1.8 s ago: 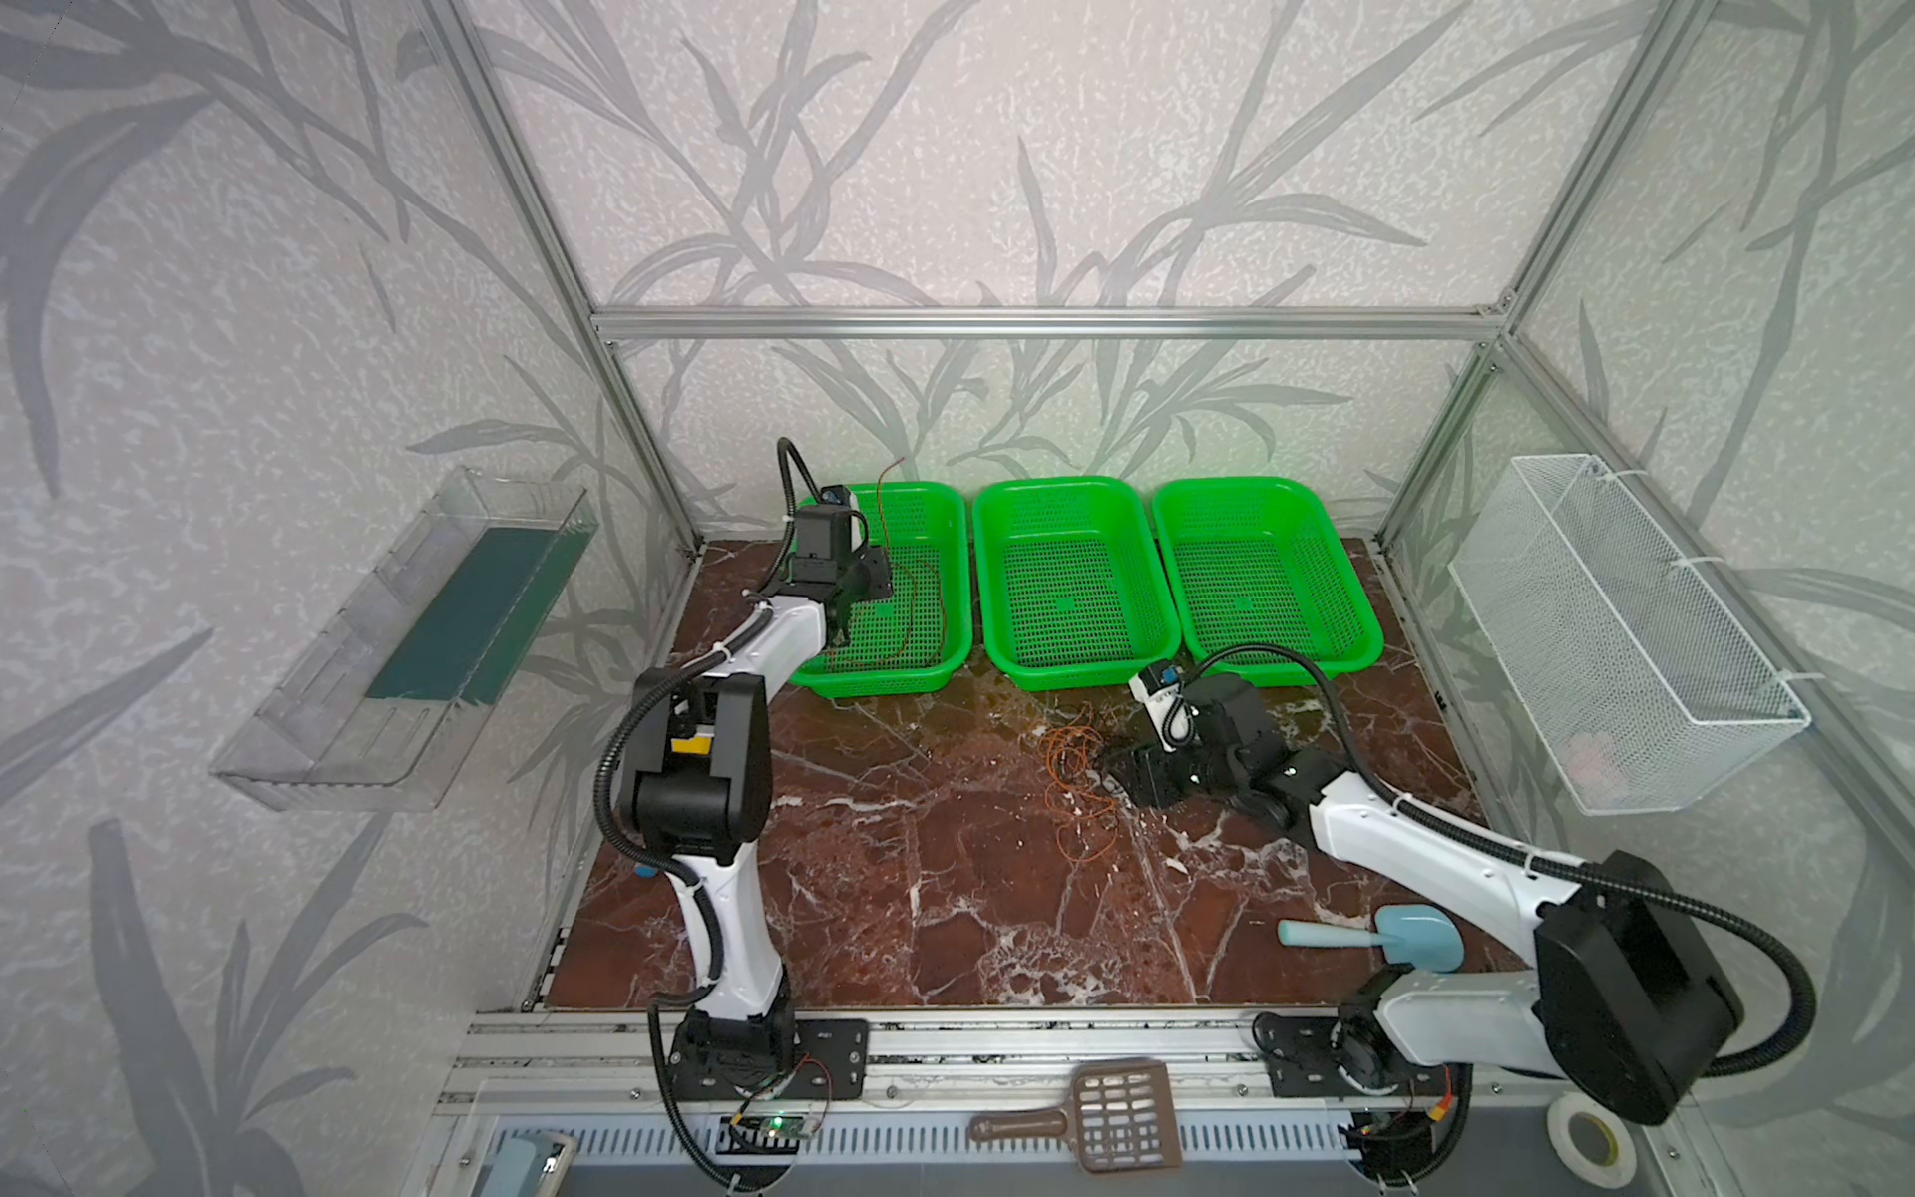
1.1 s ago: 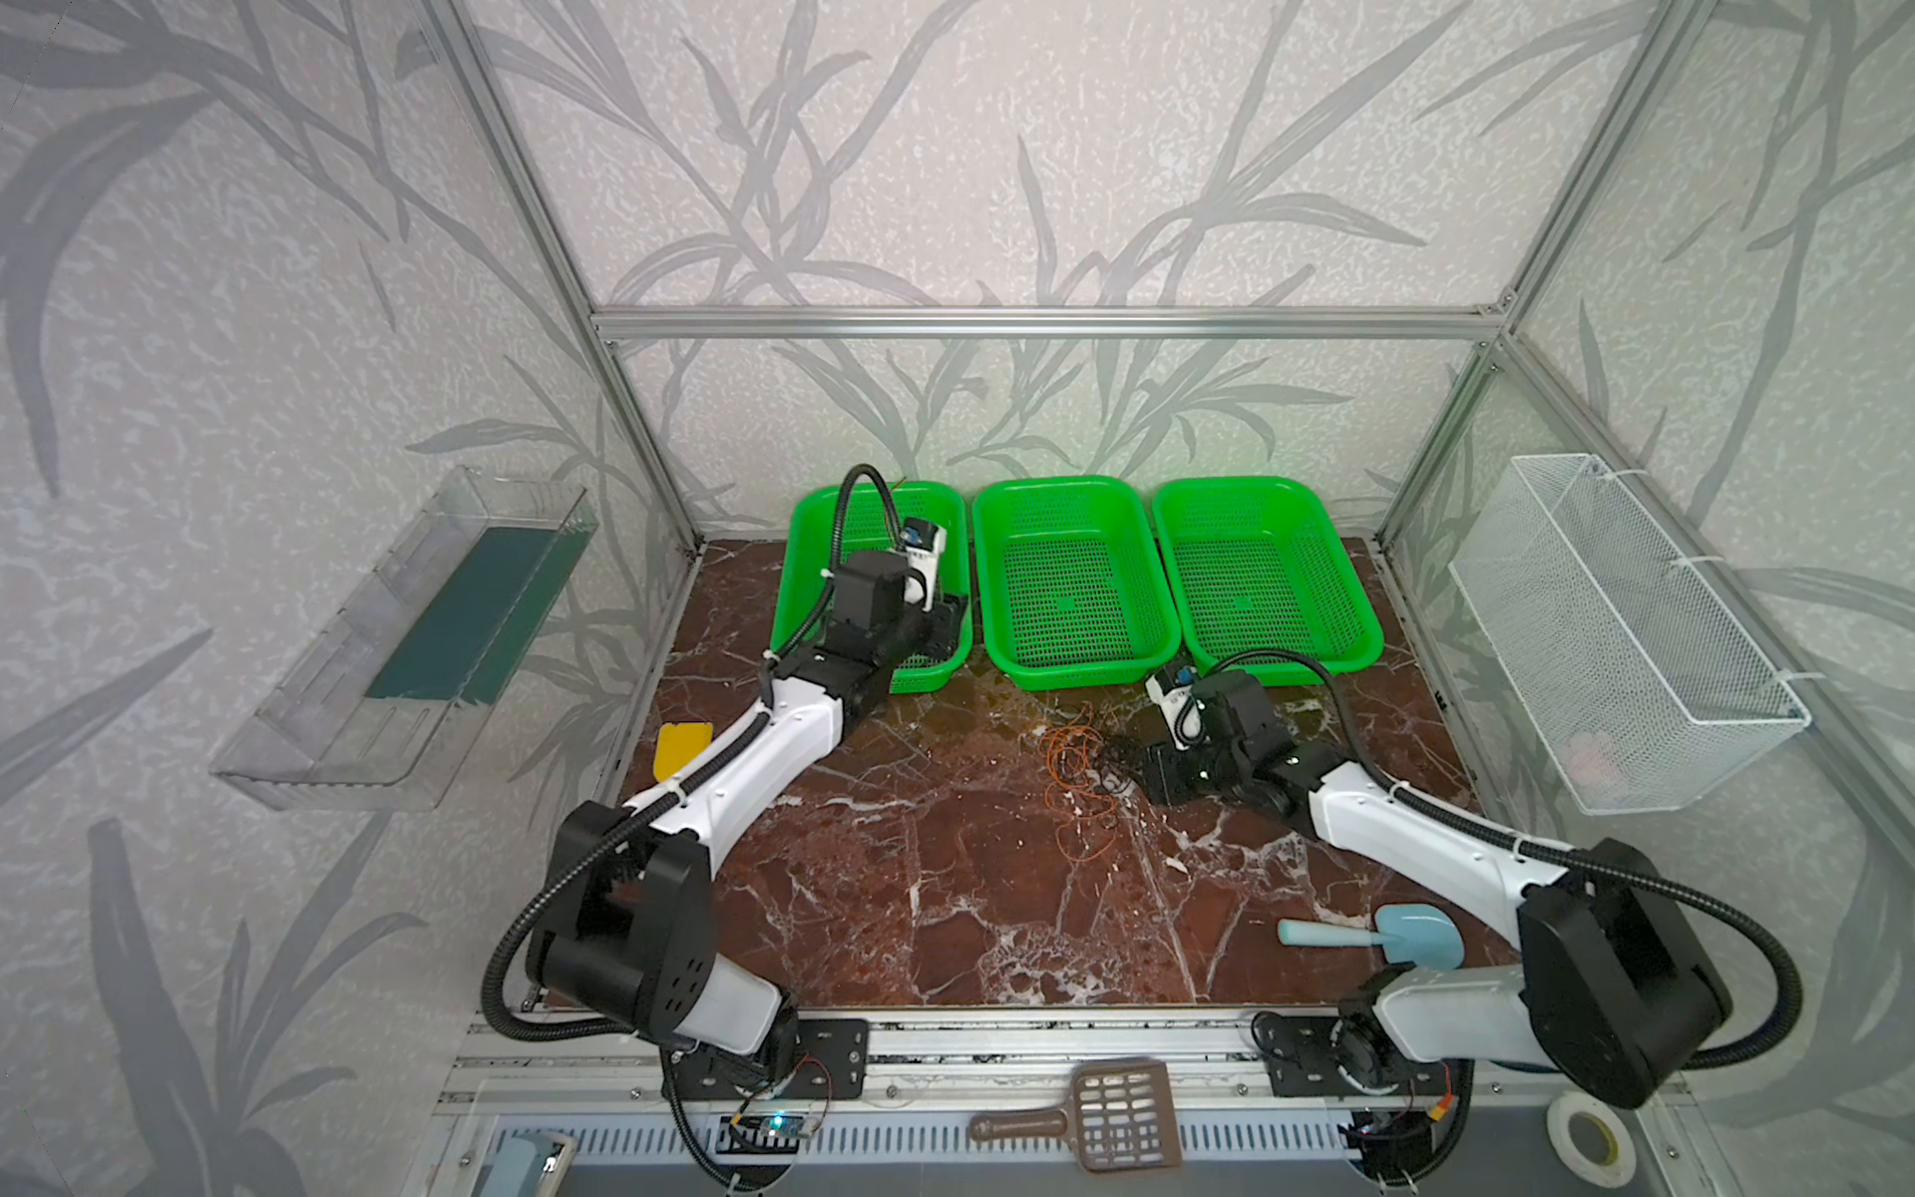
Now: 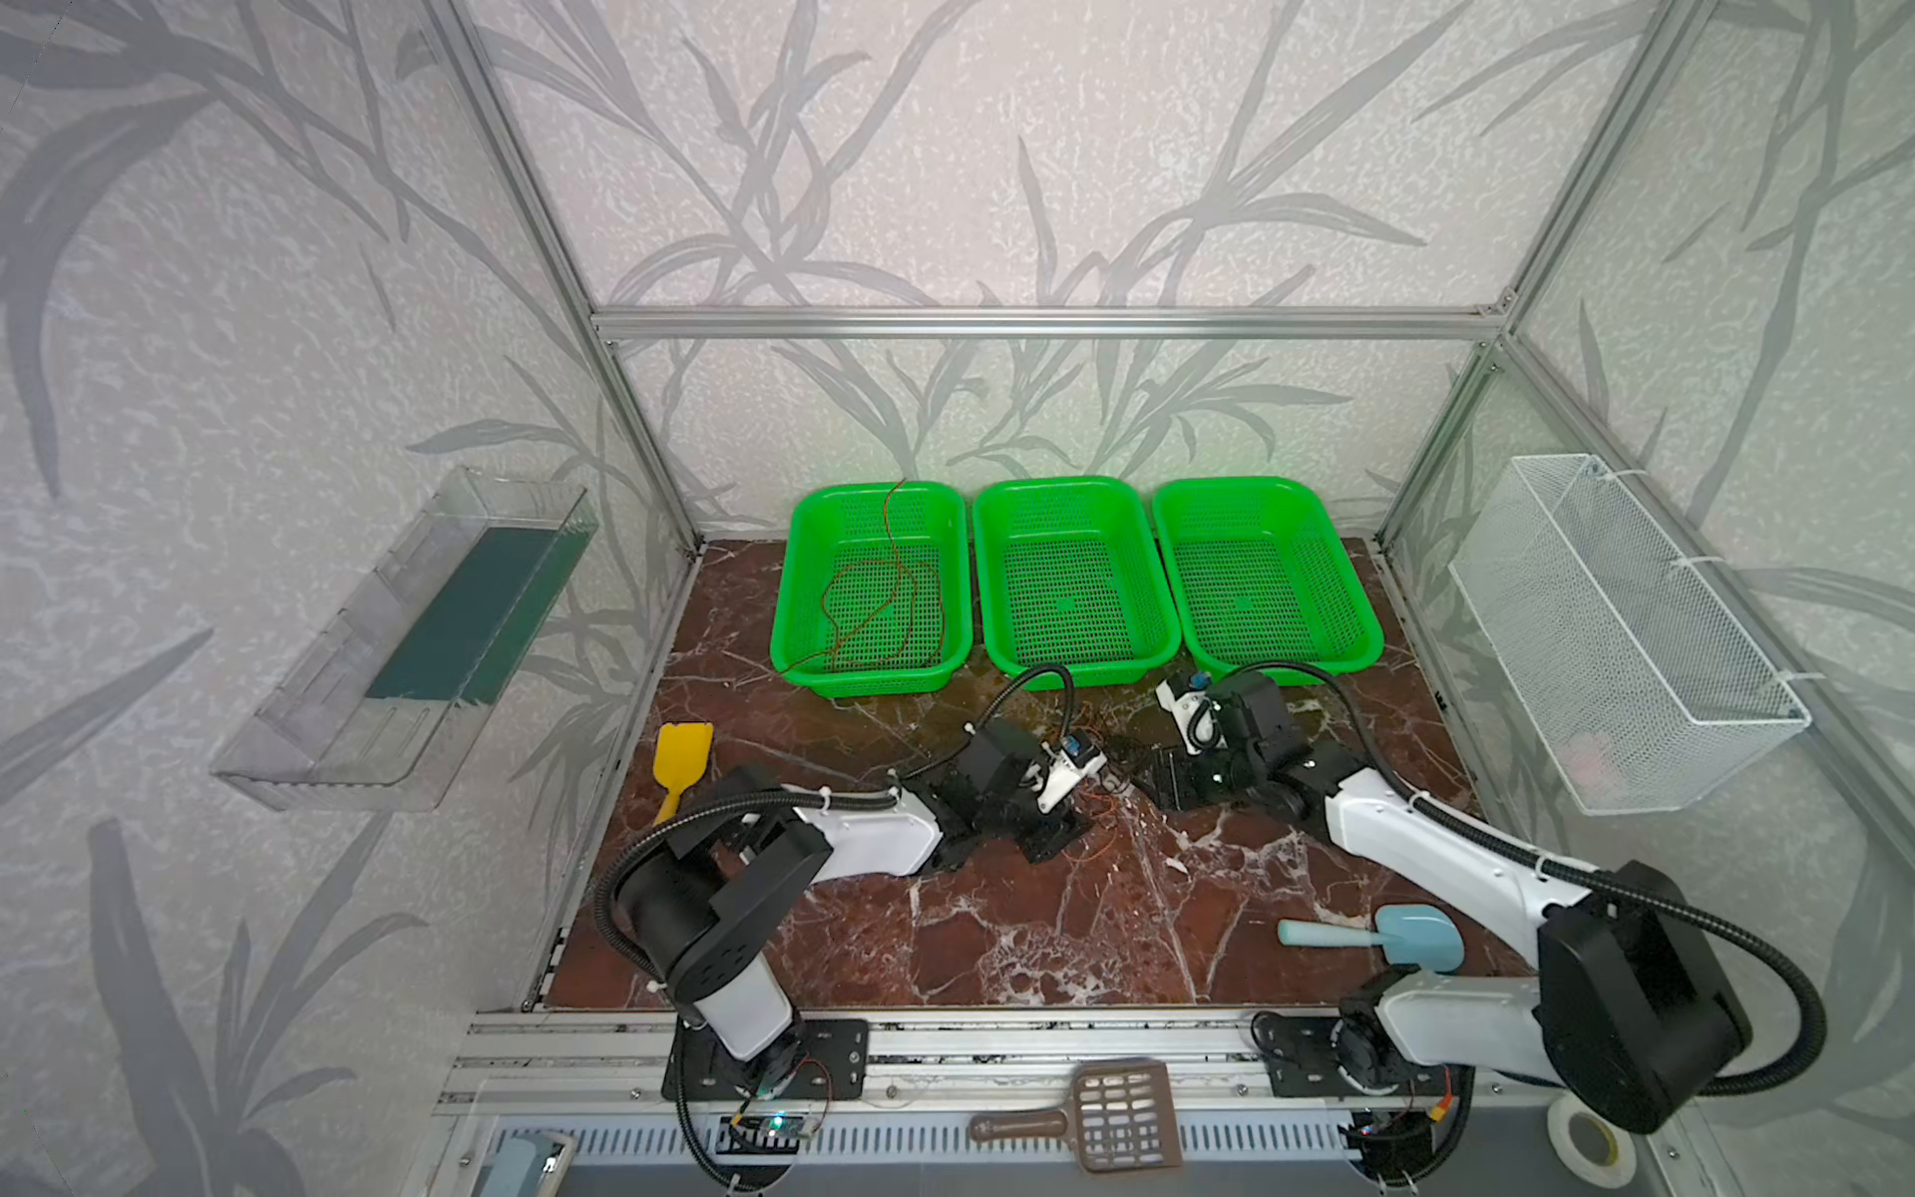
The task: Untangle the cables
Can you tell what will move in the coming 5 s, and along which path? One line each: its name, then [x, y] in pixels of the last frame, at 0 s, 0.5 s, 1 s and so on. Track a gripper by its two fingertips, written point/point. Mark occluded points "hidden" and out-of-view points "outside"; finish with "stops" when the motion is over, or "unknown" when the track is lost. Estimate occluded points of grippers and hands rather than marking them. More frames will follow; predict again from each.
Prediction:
orange cable: [1074, 766] [1074, 766] [1074, 766] [1074, 748] [1062, 754] [1060, 742] [1069, 722] [1074, 725] [1078, 739] [1086, 743] [1102, 716]
black cable: [1110, 769] [1110, 769] [1110, 769] [1095, 775] [1068, 805] [1068, 800] [1085, 773] [1094, 778] [1099, 772] stops
robot's left gripper: [1073, 797]/[1093, 826] [1080, 815]/[1083, 819] [1084, 786]/[1084, 786] [1109, 658]/[1109, 658] [1124, 621]/[1124, 621] [1085, 590]/[1104, 609] [987, 631]/[1041, 667] [1040, 669]/[1082, 698] [1060, 699]/[1092, 726] [1081, 736]/[1086, 740] [1073, 753]/[1073, 754]
robot's right gripper: [1129, 772]/[1158, 767] [1135, 782]/[1160, 778] [1131, 775]/[1159, 770] [1101, 747]/[1130, 717] [1064, 724]/[1087, 692] [1055, 714]/[1055, 713] [1063, 675]/[1064, 675] [1062, 679]/[1062, 679] [1063, 685]/[1063, 685] [1070, 674]/[1070, 674] [1104, 613]/[1104, 613]

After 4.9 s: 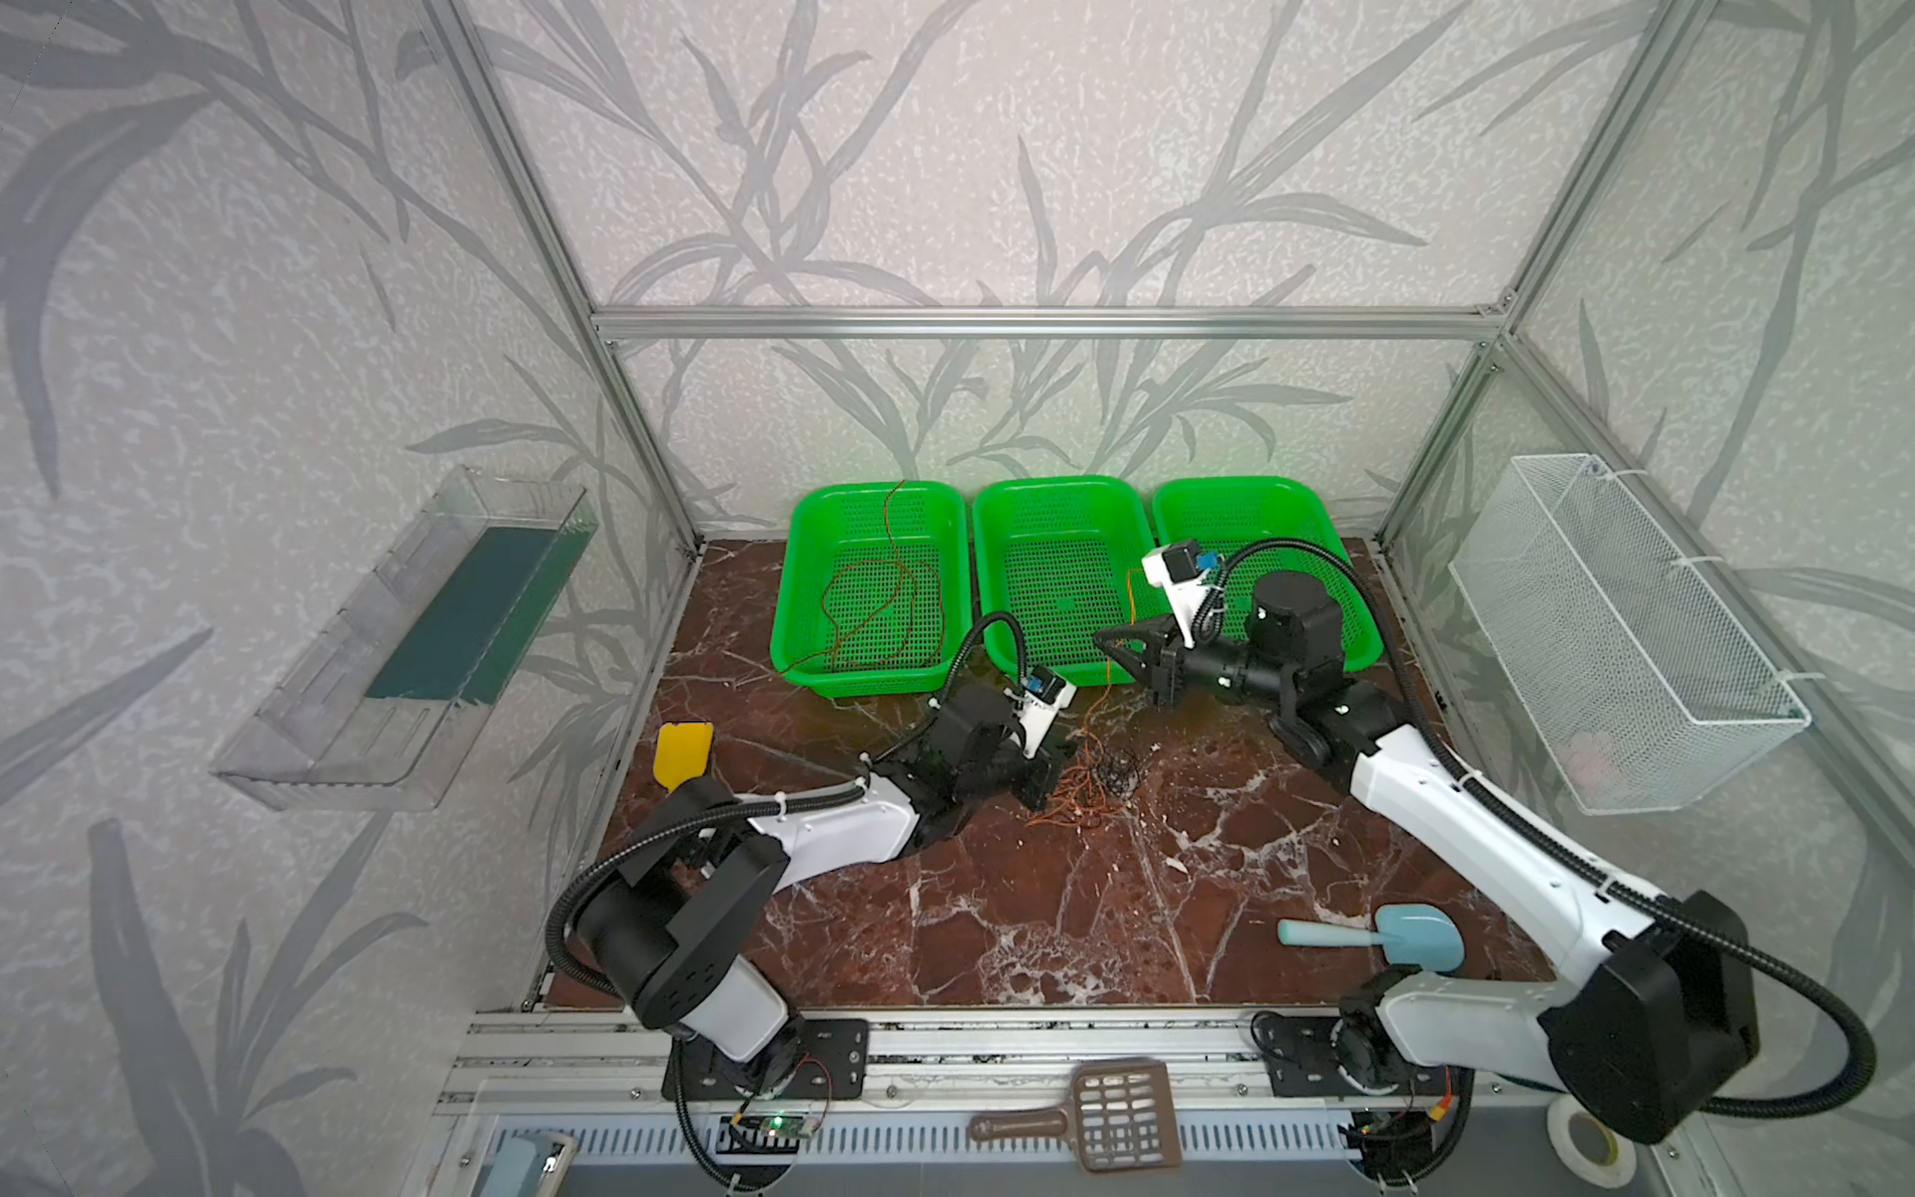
orange cable: [1098, 733] [1121, 658] [1141, 632] [1143, 655] [1138, 673] [1134, 667] [1121, 722] [1093, 748] [1088, 749] [1091, 746] [1103, 724]
robot's left gripper: [1076, 750]/[1076, 750] [1063, 770]/[1063, 770] [1061, 773]/[1063, 775] [1079, 723]/[1118, 769] [1124, 698]/[1157, 734] [1146, 694]/[1146, 695] [1147, 673]/[1147, 673] [1142, 667]/[1142, 667] [1147, 667]/[1147, 667] [1159, 671]/[1159, 671] [1179, 635]/[1179, 635]
robot's right gripper: [1095, 630]/[1095, 630] [1136, 532]/[1136, 532] [1160, 468]/[1160, 468] [1141, 498]/[1141, 498] [1144, 517]/[1145, 517] [1160, 548]/[1163, 547] [1153, 610]/[1186, 606] [1184, 707]/[1222, 700] [1110, 787]/[1138, 748] [1080, 775]/[1109, 733] [1070, 782]/[1082, 763]

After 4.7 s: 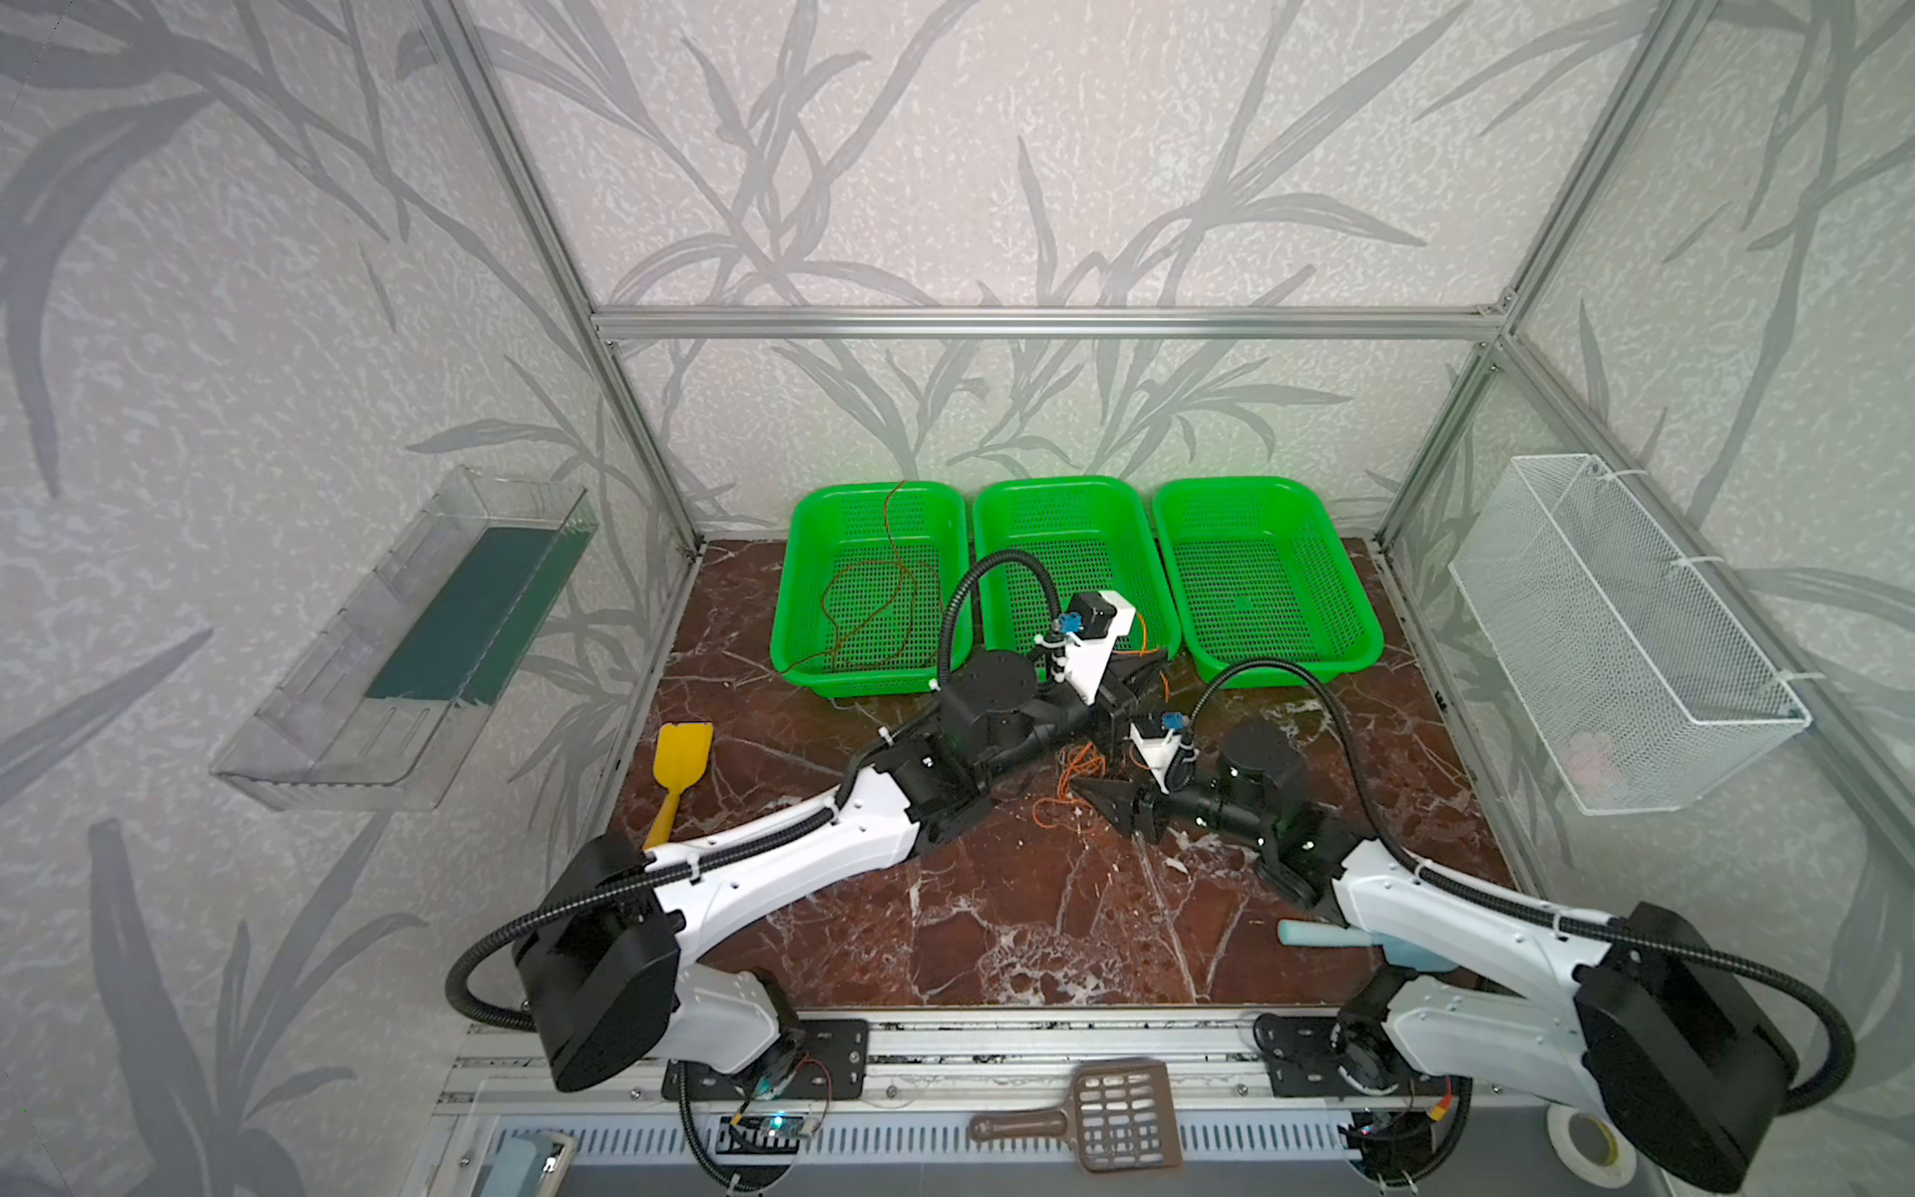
orange cable: [1092, 745] [1110, 709] [1116, 652] [1098, 587] [1109, 552] [1113, 559] [1113, 554] [1115, 508] [1105, 496] [1092, 494] [1064, 498]
robot's left gripper: [1168, 658]/[1168, 659] [1186, 603]/[1186, 603] [1170, 535]/[1170, 536] [1139, 426]/[1140, 426] [1155, 333]/[1155, 333] [1157, 432]/[1157, 432] [1154, 424]/[1154, 424] [1170, 359]/[1170, 359] [1193, 284]/[1193, 285] [1178, 258]/[1178, 258] [1092, 246]/[1093, 246]
robot's right gripper: [1069, 779]/[1093, 740] [1068, 794]/[1078, 778] [1068, 818]/[1075, 810] [1067, 820]/[1074, 815] [1062, 819]/[1072, 813] [1066, 739]/[1103, 704] [1041, 696]/[1073, 669] [1029, 735]/[1039, 726] [1032, 787]/[1041, 780] [1037, 795]/[1046, 789] [1052, 797]/[1054, 796]

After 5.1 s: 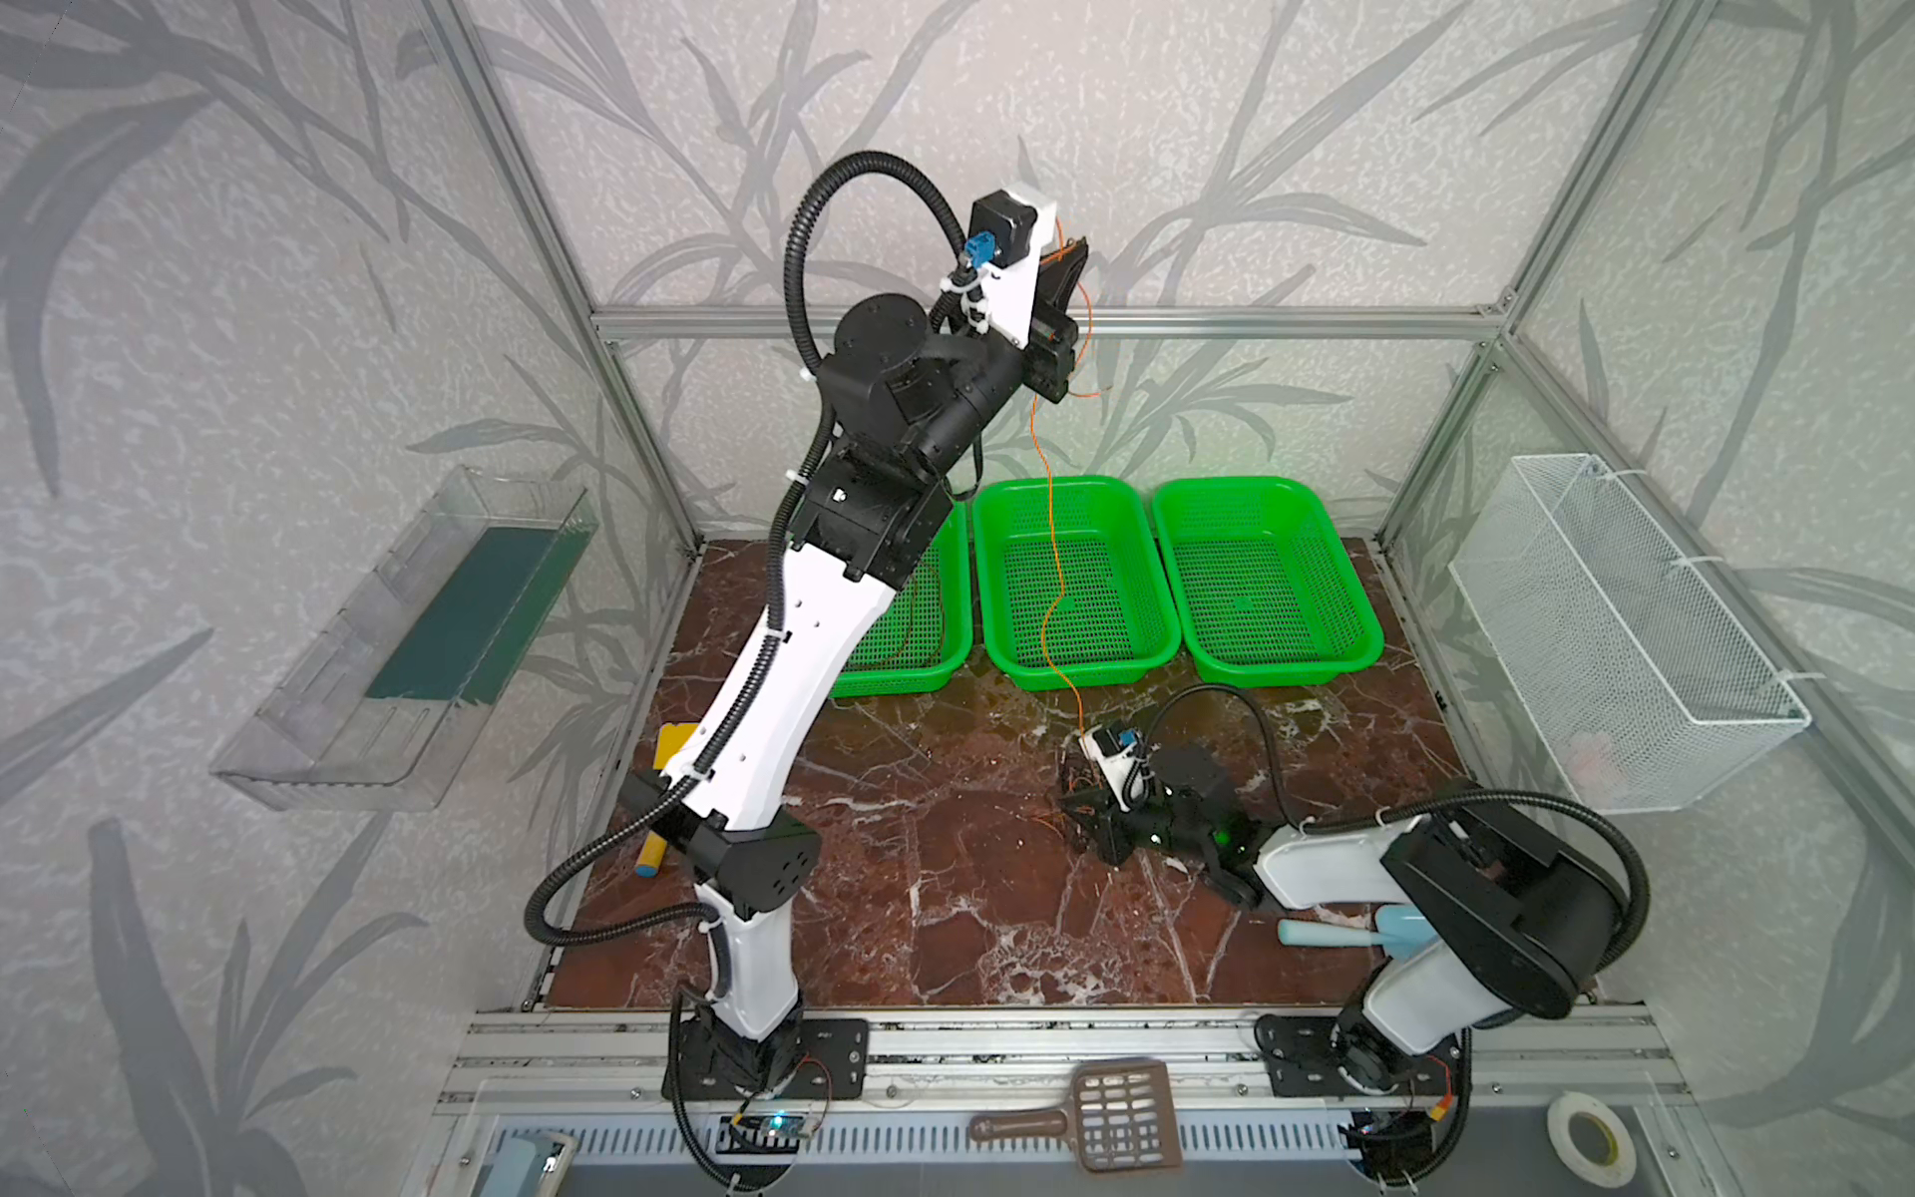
orange cable: [1056, 500] [1034, 577] [1026, 683] [1029, 753] [1056, 749] [1079, 742] [1089, 724] [1104, 682] [1113, 627] [1110, 648] [1110, 608]
orange cable: [1077, 802] [1092, 802] [1104, 807] [1109, 808] [1105, 795] [1101, 783] [1098, 774] [1099, 755] [1099, 754] [1080, 776] [1080, 780]
robot's left gripper: [1091, 252]/[1091, 252] [1036, 390]/[1036, 390] [948, 560]/[948, 560] [949, 680]/[958, 682] [927, 662]/[985, 686] [1062, 699]/[1095, 737] [1099, 699]/[1100, 699] [1109, 618]/[1109, 619] [1116, 551]/[1116, 551] [1116, 603]/[1116, 603] [1128, 523]/[1128, 524]
robot's right gripper: [1057, 801]/[1058, 799] [1091, 747]/[1094, 745] [1124, 735]/[1127, 733] [1132, 728]/[1134, 727] [1107, 709]/[1108, 707] [1094, 706]/[1096, 703] [1094, 711]/[1105, 701] [1092, 755]/[1103, 747] [1096, 770]/[1107, 764] [1105, 742]/[1133, 720] [1077, 756]/[1104, 731]

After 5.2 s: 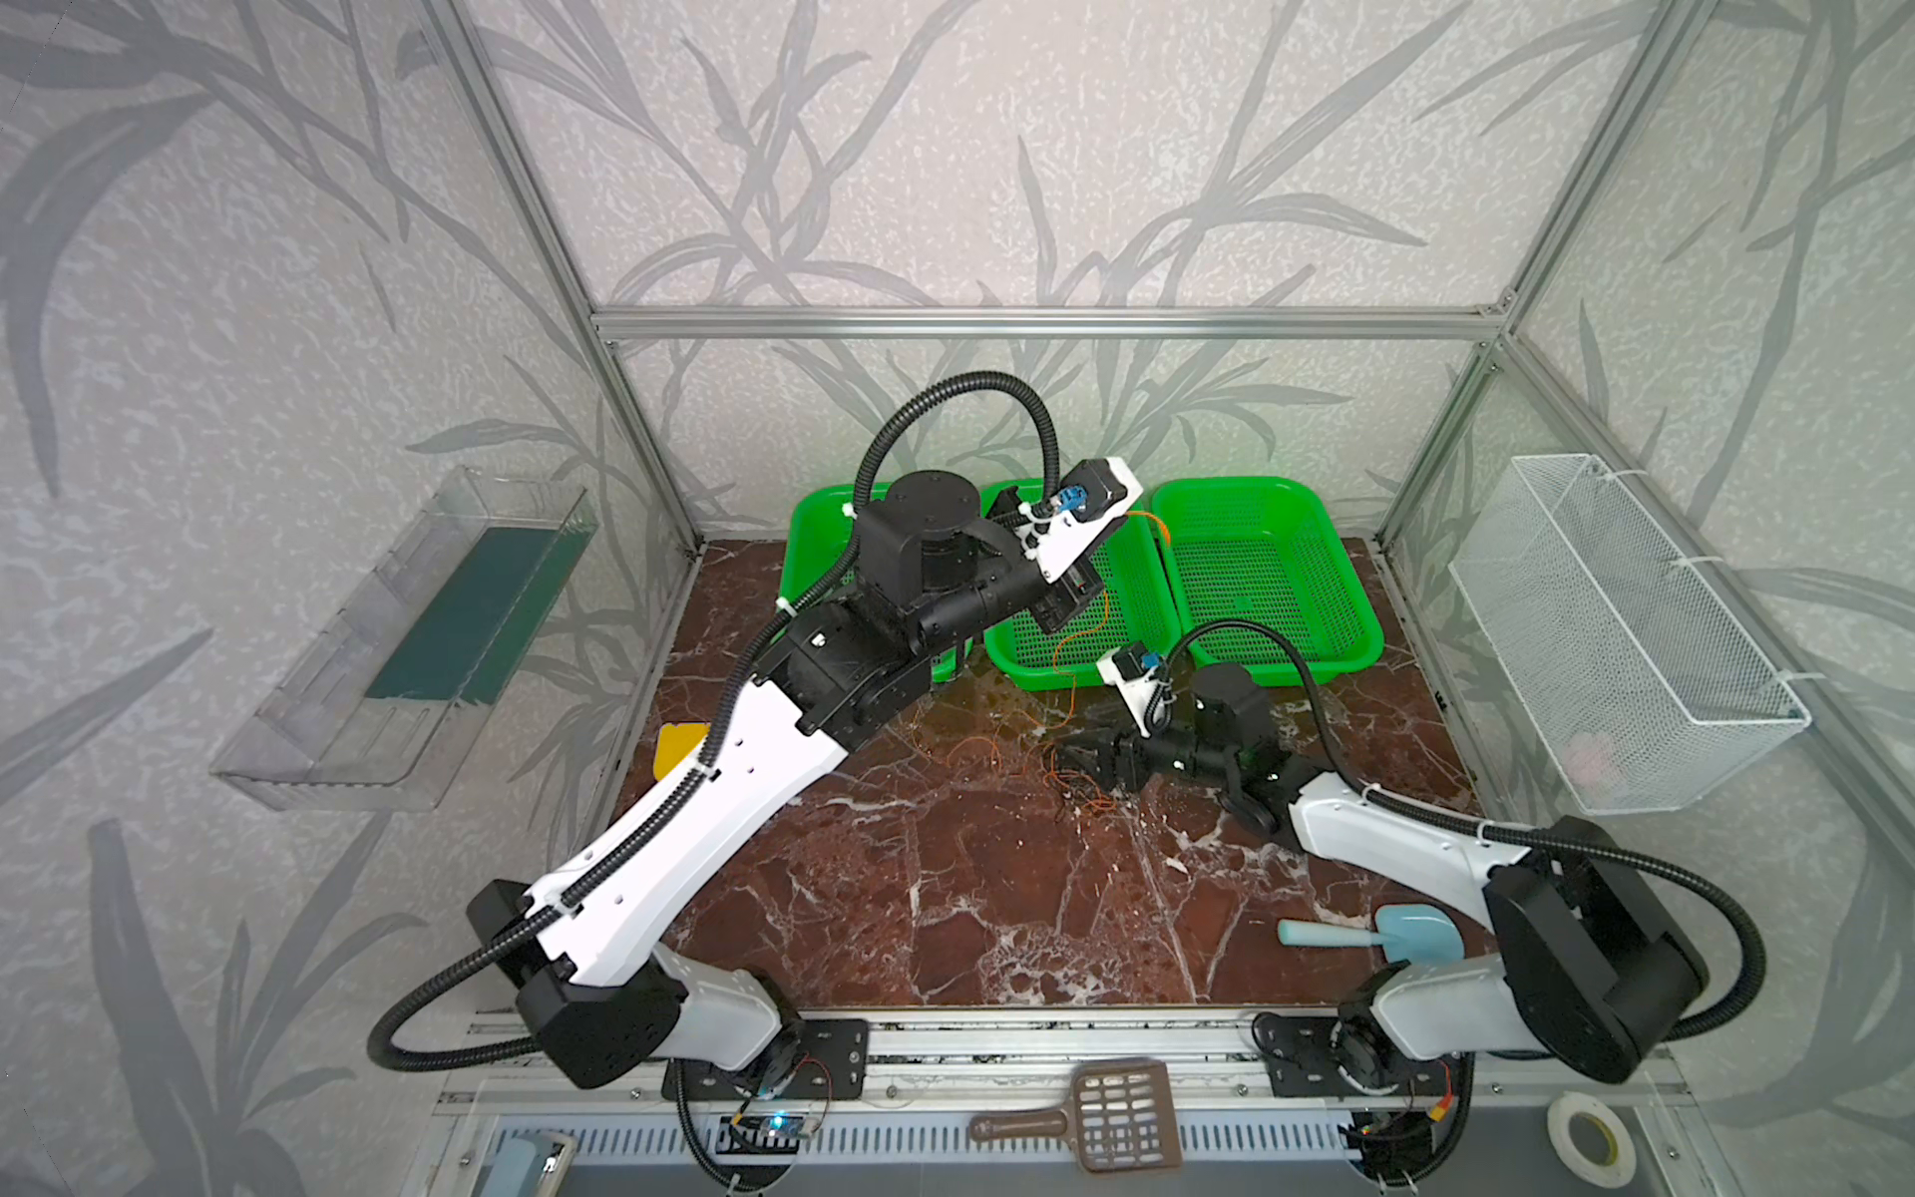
orange cable: [1110, 593] [1107, 580] [1079, 537] [1058, 521] [1057, 555] [1062, 607] stops
robot's left gripper: [1127, 518]/[1127, 519] [1128, 506]/[1128, 506] [1067, 475]/[1067, 475] [1042, 453]/[1042, 453] [1033, 509]/[1033, 509] [1014, 542]/[1046, 551] [982, 528]/[1039, 546] [1013, 673]/[1044, 696] [1065, 725]/[1087, 757] [1082, 734]/[1092, 749] [1097, 699]/[1097, 699]
robot's right gripper: [1053, 739]/[1078, 711] [1038, 691]/[1040, 690] [1058, 538]/[1058, 538] [1063, 447]/[1064, 447] [1062, 508]/[1062, 508] [1069, 573]/[1098, 561] [1091, 588]/[1131, 574] [1106, 628]/[1144, 615] [1141, 697]/[1180, 686] [1148, 703]/[1186, 692] [1132, 737]/[1168, 724]

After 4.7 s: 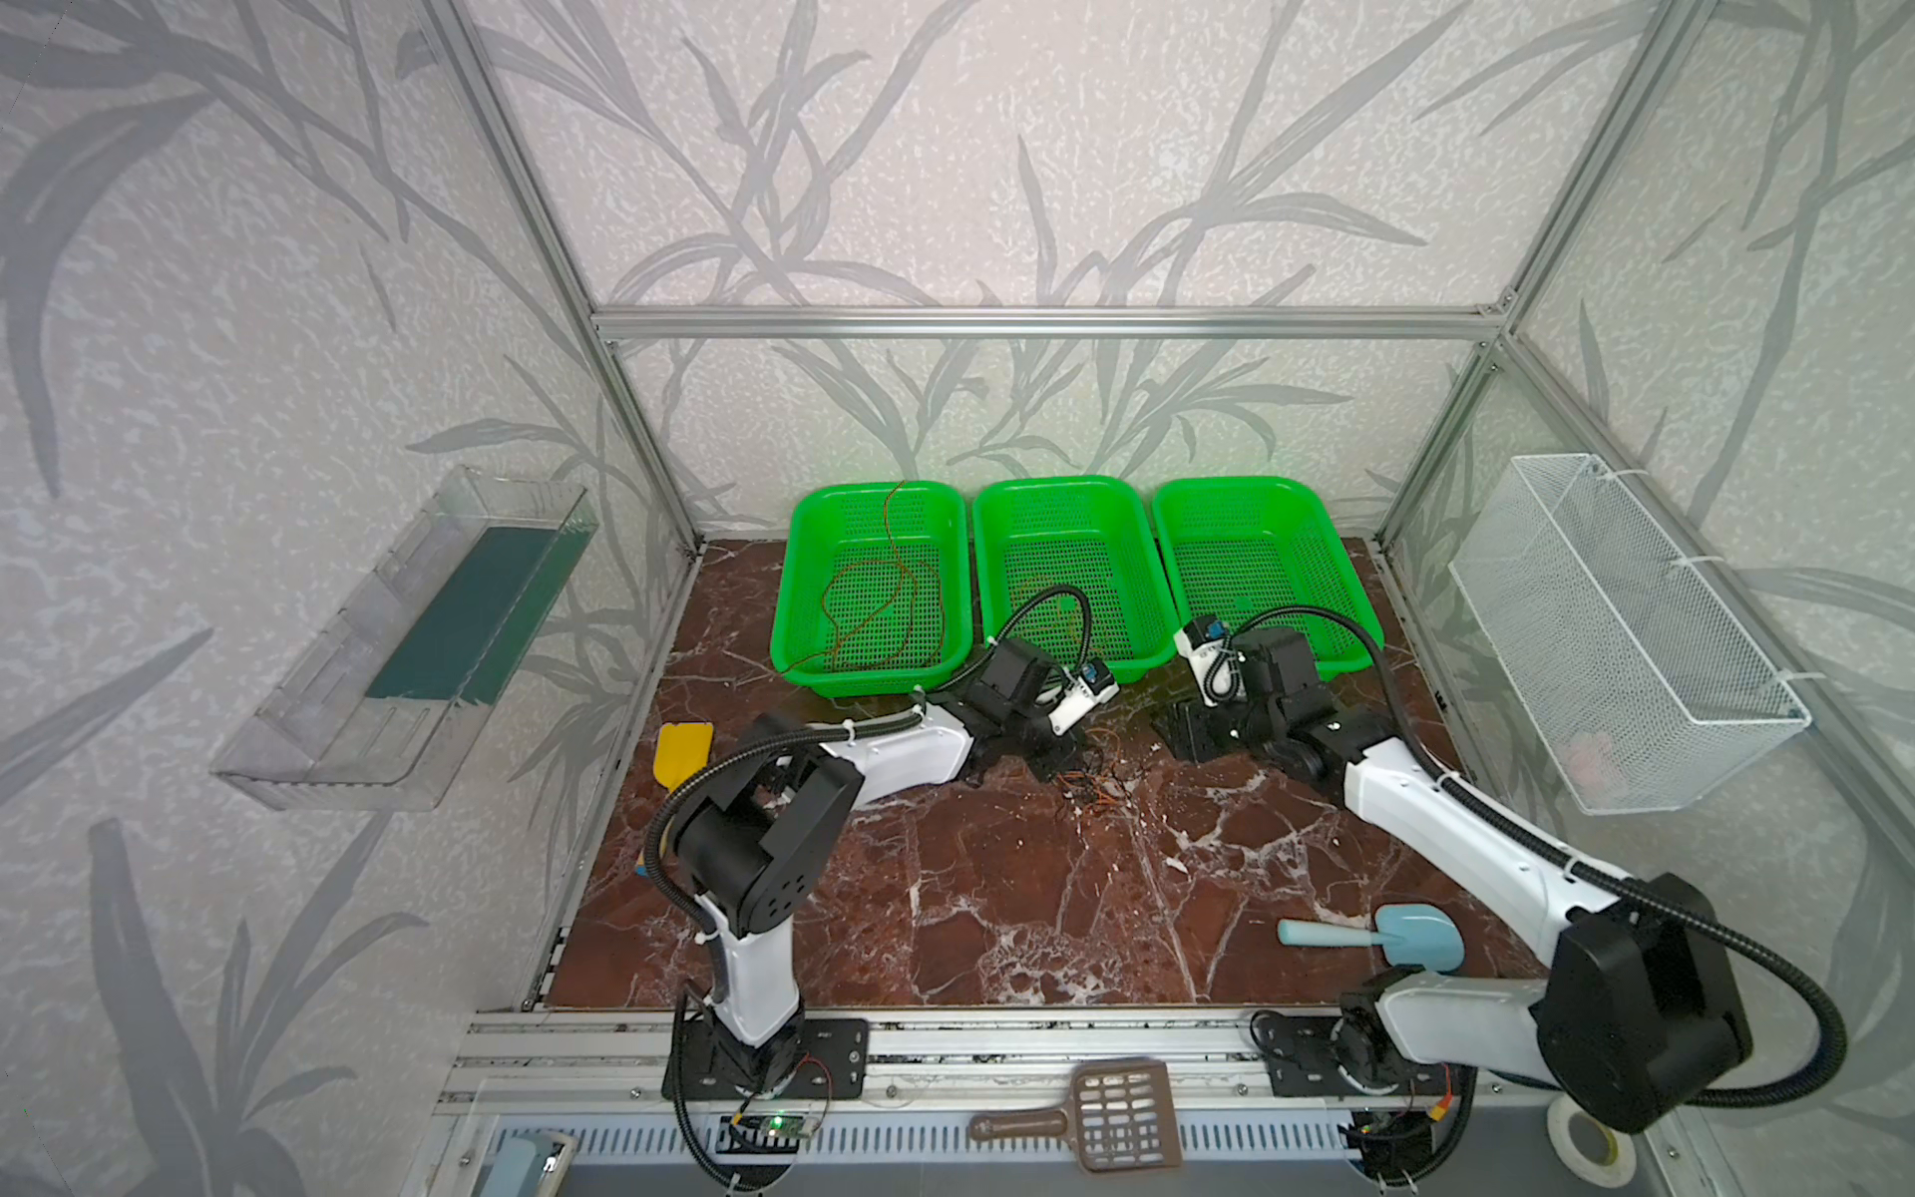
orange cable: [1092, 778] [1104, 736] [1104, 724] [1110, 682] [1107, 634] [1109, 634] [1105, 630] [1103, 624] [1112, 619] [1116, 605] [1110, 593]
robot's left gripper: [1086, 738]/[1087, 739] [1107, 679]/[1107, 679] [1119, 670]/[1119, 670] [1123, 616]/[1123, 616] [1101, 569]/[1101, 569] [1099, 569]/[1099, 569] [1100, 566]/[1100, 566] [1106, 570]/[1106, 570] [1117, 567]/[1117, 567] [1124, 528]/[1124, 528] [1118, 469]/[1119, 469]
robot's right gripper: [1147, 715]/[1184, 704] [1118, 722]/[1152, 709] [1088, 709]/[1119, 699] [1092, 748]/[1119, 744] [1105, 758]/[1134, 756] [1123, 732]/[1160, 713] [1109, 746]/[1141, 713] [1084, 729]/[1109, 695] [1064, 716]/[1086, 692] [1071, 708]/[1071, 708] [1083, 774]/[1083, 774]

